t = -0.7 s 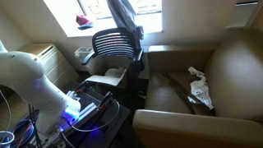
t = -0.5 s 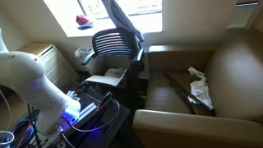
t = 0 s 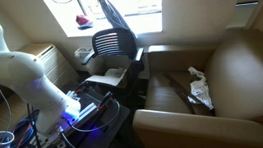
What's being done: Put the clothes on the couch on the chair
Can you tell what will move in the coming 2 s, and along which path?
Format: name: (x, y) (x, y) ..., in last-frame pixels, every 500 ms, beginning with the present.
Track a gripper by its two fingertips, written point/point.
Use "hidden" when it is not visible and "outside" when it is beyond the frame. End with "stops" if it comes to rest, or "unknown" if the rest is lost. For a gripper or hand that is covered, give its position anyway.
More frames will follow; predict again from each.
grey-blue garment: (116, 18) (112, 22) (114, 28) (117, 34) (121, 43)
gripper: outside (94, 8)/(94, 9) (92, 13)/(92, 13) (95, 32)/(95, 32) (93, 37)/(90, 37)

